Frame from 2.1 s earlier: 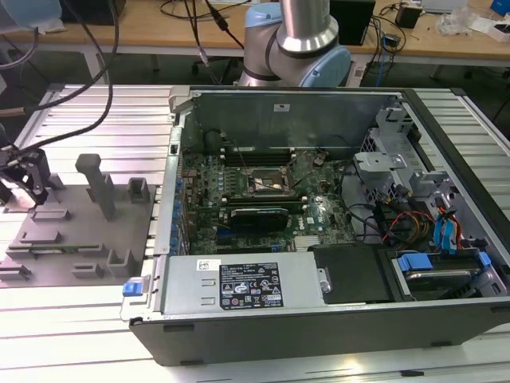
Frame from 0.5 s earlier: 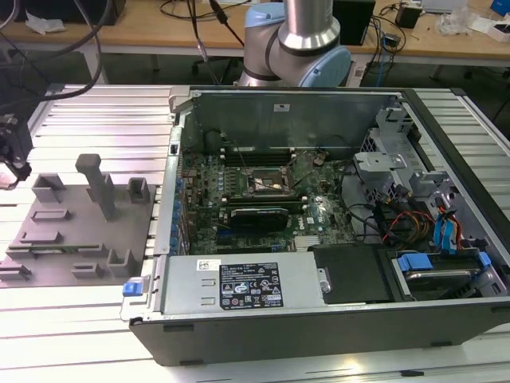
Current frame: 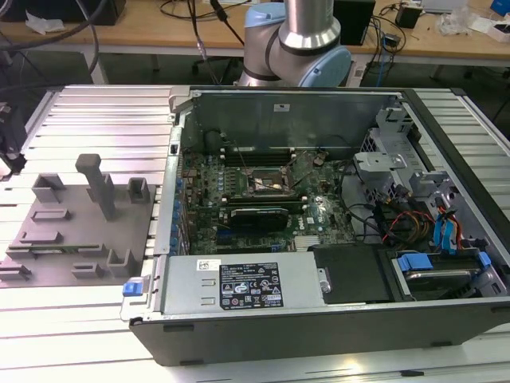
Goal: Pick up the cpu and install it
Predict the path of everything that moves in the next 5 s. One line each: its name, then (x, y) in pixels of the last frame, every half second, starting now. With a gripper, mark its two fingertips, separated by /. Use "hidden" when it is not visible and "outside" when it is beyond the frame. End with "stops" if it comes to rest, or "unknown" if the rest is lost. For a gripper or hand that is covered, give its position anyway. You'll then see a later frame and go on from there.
square silver CPU: (0, 169) hidden hidden hidden hidden hidden hidden hidden hidden hidden (0, 111)
gripper: (19, 169)/outside (12, 160)/outside (7, 153)/outside (2, 145)/outside outside outside outside outside outside (1, 113)/outside (20, 113)/outside

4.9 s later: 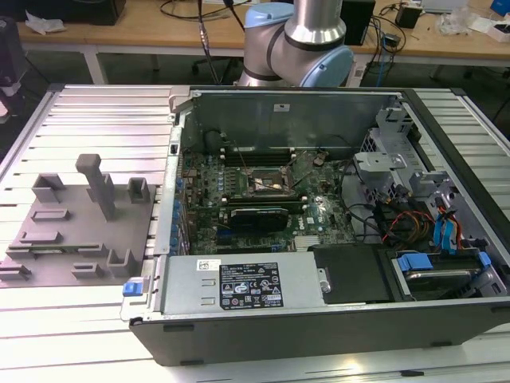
square silver CPU: (0, 111) (2, 110) (7, 109) (14, 109) (16, 109) (18, 109) (19, 109) (22, 109) (32, 109) (45, 109) (58, 109)
gripper: (18, 113)/outside (26, 113)/outside (34, 113)/outside (41, 113)/(3, 113) (44, 113)/(5, 113) (45, 113)/(7, 113) (46, 113)/(7, 113) (48, 113)/(9, 113) (55, 113)/(17, 113) (66, 113)/(28, 113) (82, 113)/(44, 113)

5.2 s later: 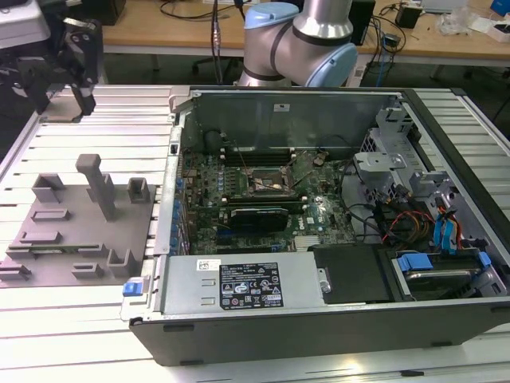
square silver CPU: (63, 109) (80, 109) (97, 109) (114, 109) (131, 109) (148, 109) (169, 109) (192, 110) (215, 110) (229, 111) (239, 111)
gripper: (87, 113)/(49, 113) (103, 113)/(65, 113) (119, 113)/(81, 113) (133, 113)/(96, 113) (151, 114)/(114, 113) (172, 114)/(135, 114) (192, 114)/(155, 114) (207, 114)/(171, 114) (233, 114)/(197, 114) (248, 115)/(212, 114) (257, 115)/(221, 115)

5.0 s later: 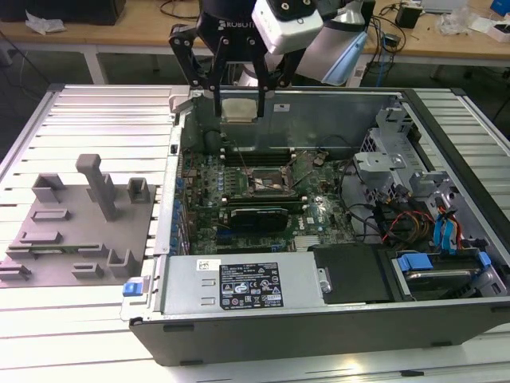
square silver CPU: (239, 111) (247, 120) (255, 128) (266, 134) (277, 141) (278, 144) (278, 145) (277, 145) (277, 146) (275, 148) (272, 150)
gripper: (257, 115)/(221, 115) (260, 122)/(225, 122) (270, 131)/(236, 131) (280, 137)/(247, 137) (292, 144)/(260, 144) (297, 150)/(266, 149) (296, 150)/(265, 150) (293, 149)/(264, 149) (290, 149)/(262, 149) (287, 150)/(260, 150) (284, 152)/(258, 152)

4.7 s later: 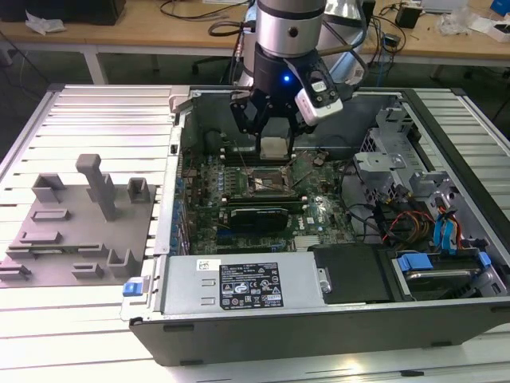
gripper: (286, 151)/(259, 151) (283, 153)/(257, 153) (281, 155)/(255, 155) (280, 155)/(254, 155) (280, 155)/(254, 155) (280, 155)/(254, 155) (280, 155)/(254, 155) (281, 156)/(255, 154) (281, 158)/(256, 154) stops

